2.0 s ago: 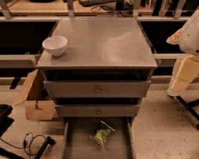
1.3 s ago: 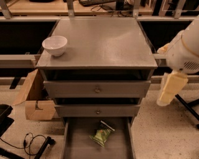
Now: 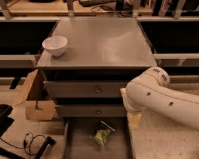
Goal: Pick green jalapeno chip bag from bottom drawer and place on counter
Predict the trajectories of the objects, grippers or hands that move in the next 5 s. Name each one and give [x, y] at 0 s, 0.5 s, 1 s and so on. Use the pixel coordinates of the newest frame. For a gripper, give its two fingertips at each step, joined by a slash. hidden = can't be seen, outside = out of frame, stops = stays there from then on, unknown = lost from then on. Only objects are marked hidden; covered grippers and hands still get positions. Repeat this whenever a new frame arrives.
robot gripper with yellow fingers: [121, 89]/[133, 129] [117, 98]/[130, 134] [112, 108]/[128, 141] [109, 113]/[126, 140] [108, 116]/[126, 140] [99, 119]/[117, 141] [92, 123]/[110, 142] [91, 127]/[106, 143] [92, 131]/[103, 142] [94, 134]/[100, 140] [98, 133]/[101, 136]

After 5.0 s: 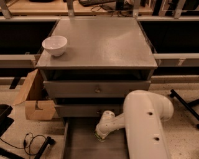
green jalapeno chip bag: [105, 130] [111, 136] [120, 135] [133, 125] [149, 104] [160, 89] [161, 85] [151, 61] [143, 35] [126, 30] [109, 25]
robot gripper with yellow fingers: [98, 133]/[101, 136] [103, 138]/[107, 142] [112, 136]/[117, 142] [124, 125]/[130, 133] [139, 103]/[146, 113] [149, 87]/[157, 99] [150, 83]/[158, 96] [141, 61]/[149, 74] [132, 36]/[141, 49] [117, 31]/[126, 42] [102, 26]/[110, 34]

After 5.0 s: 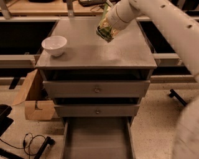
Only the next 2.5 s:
green jalapeno chip bag: [109, 25] [110, 22] [109, 20] [108, 30] [107, 40] [107, 41]
robot gripper with yellow fingers: [102, 26]/[110, 34] [103, 23]/[111, 31] [102, 21]/[111, 30] [98, 19]/[111, 32] [93, 14]/[117, 36] [91, 10]/[122, 37]

